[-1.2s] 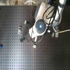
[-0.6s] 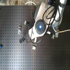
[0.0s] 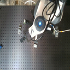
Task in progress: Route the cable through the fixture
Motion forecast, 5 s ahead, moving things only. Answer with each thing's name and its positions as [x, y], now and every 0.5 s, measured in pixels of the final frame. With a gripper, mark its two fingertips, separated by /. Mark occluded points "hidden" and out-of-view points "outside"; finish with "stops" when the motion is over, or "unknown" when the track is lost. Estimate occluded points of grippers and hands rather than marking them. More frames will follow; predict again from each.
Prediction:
white cable with colored bands: [42, 22] [43, 21] [43, 22] [43, 22] [44, 22] [45, 22] [45, 22] [45, 22] [45, 23] [45, 23] [43, 23]
robot's right gripper: [39, 29]/[39, 28] [40, 27]/[40, 26] [39, 28]/[40, 27] [40, 28]/[41, 28] [40, 27]/[40, 27] [41, 28]/[42, 28] [42, 28]/[42, 28] [41, 28]/[42, 28] [41, 28]/[42, 28] [41, 29]/[42, 29] [40, 28]/[40, 29]

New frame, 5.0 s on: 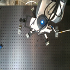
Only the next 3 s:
white cable with colored bands: [43, 23] [44, 22] [44, 22] [44, 22] [42, 22] [41, 22] [42, 21]
robot's right gripper: [40, 28]/[40, 29] [41, 26]/[42, 26] [42, 25]/[43, 25] [42, 26]/[43, 26] [39, 26]/[39, 26] [40, 25]/[40, 26] [40, 24]/[41, 24]

